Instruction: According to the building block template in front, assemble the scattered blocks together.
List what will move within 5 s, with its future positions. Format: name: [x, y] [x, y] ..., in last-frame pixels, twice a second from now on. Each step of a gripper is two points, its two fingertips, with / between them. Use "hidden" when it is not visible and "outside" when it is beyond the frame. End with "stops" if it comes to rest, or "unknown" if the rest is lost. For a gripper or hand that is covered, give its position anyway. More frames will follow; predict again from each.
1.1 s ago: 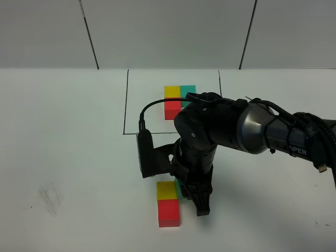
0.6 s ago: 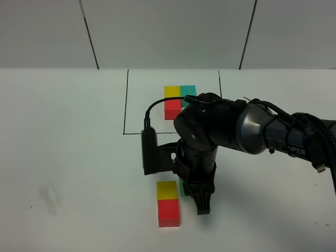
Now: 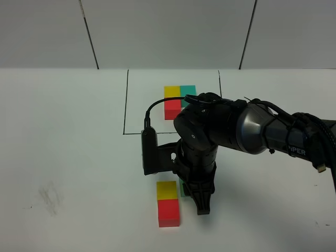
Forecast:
teal block: [190, 184] [189, 188] [188, 192] [188, 194] [187, 194] [186, 194] [185, 194] [184, 195] stops
black gripper: [194, 197]/[188, 176] [193, 200]/[187, 180] [192, 204]/[186, 183] [190, 206]/[186, 185] [188, 205]/[186, 185] [187, 205]/[186, 185] [186, 205]/[185, 185] [186, 206]/[183, 186] stops

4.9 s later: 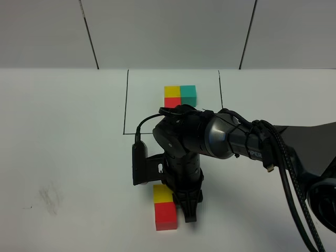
black gripper: [185, 208]/[182, 187] [186, 210]/[183, 189] [185, 211]/[184, 190] [186, 211]/[185, 186] [187, 208]/[188, 180] [215, 180]/[219, 153] [302, 116]/[298, 96] outside outside outside outside

